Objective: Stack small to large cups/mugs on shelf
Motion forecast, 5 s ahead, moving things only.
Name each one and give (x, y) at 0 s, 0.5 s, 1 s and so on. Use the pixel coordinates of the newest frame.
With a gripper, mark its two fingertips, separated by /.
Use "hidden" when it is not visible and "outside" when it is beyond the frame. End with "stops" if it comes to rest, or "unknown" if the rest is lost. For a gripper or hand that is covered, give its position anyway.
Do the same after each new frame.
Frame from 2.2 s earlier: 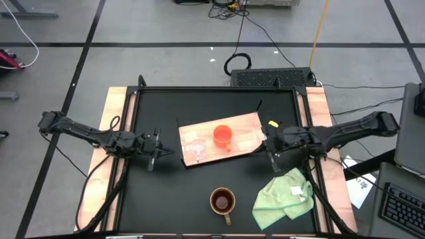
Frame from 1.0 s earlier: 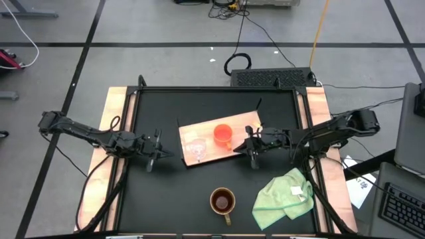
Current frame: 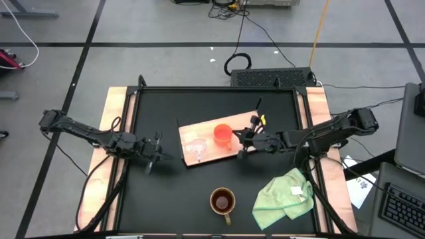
left gripper: (174, 157)/(174, 159) (173, 159)/(173, 160) (173, 159)/(173, 160) (173, 159)/(173, 160) (172, 159)/(172, 160) (171, 161)/(171, 162) (168, 163)/(167, 165) stops
right gripper: (232, 131)/(232, 132) (231, 135)/(230, 137) (232, 138)/(232, 139) (234, 142)/(233, 143) (233, 145)/(232, 146) (232, 146)/(231, 147) (230, 148)/(230, 149) (230, 148)/(230, 150) (231, 147)/(231, 148) (233, 141)/(232, 143) (230, 143)/(230, 144)

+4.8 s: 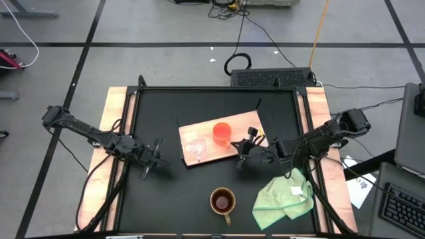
right gripper: (231, 142)/(230, 143) (229, 143)/(228, 145) (229, 145)/(228, 146) (231, 142)/(230, 143) (228, 154)/(227, 155) (215, 163)/(215, 165) (206, 165)/(206, 166) (199, 165)/(199, 167) stops

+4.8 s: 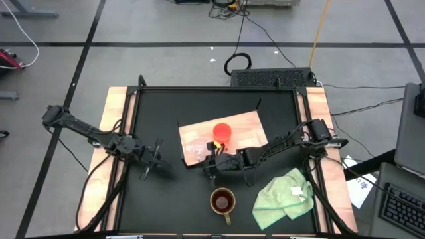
right gripper: (197, 164)/(197, 165) (198, 162)/(198, 164) (200, 161)/(199, 162) (205, 151)/(205, 152) (223, 138)/(222, 140) (246, 130)/(246, 131) (262, 129)/(262, 131) (268, 132)/(268, 133) (274, 134)/(274, 136) (276, 135)/(276, 137) (275, 139)/(275, 143)

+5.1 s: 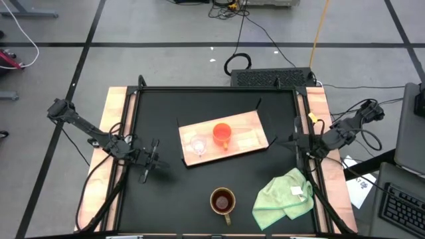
right gripper: (275, 140)/(275, 144) (271, 149)/(272, 155) (260, 158)/(264, 165) (245, 170)/(250, 180) (228, 179)/(236, 191) (218, 187)/(228, 198) (216, 188)/(226, 200) (216, 189)/(226, 199) (216, 190)/(226, 200) stops

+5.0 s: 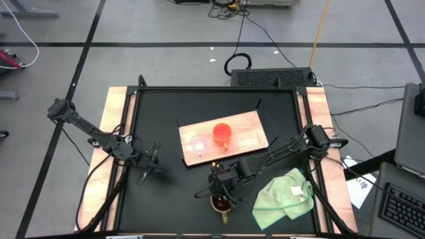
brown ceramic mug: (222, 201) (225, 202) (226, 201) (229, 200) (231, 198) (236, 191) (249, 183) (253, 170) (251, 157) (253, 147) (253, 140)
right gripper: (217, 192)/(224, 201) (218, 193)/(222, 200) (219, 193)/(223, 198) (221, 192)/(225, 197) (223, 190)/(227, 195) (228, 184)/(232, 189) (241, 175)/(245, 180) (245, 161)/(249, 166) (245, 148)/(249, 153) (246, 138)/(250, 142) (245, 133)/(249, 136)

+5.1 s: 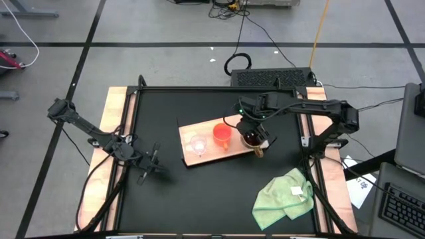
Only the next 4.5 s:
brown ceramic mug: (253, 138) (250, 132) (247, 133) (244, 134) stops
right gripper: (244, 131)/(249, 135) (241, 125)/(246, 128) (239, 126)/(243, 130) (236, 128)/(241, 131) (236, 128)/(241, 131) (234, 127)/(244, 132) (234, 127)/(244, 132) (234, 126)/(244, 132) (233, 125)/(244, 131) (234, 121)/(246, 128)

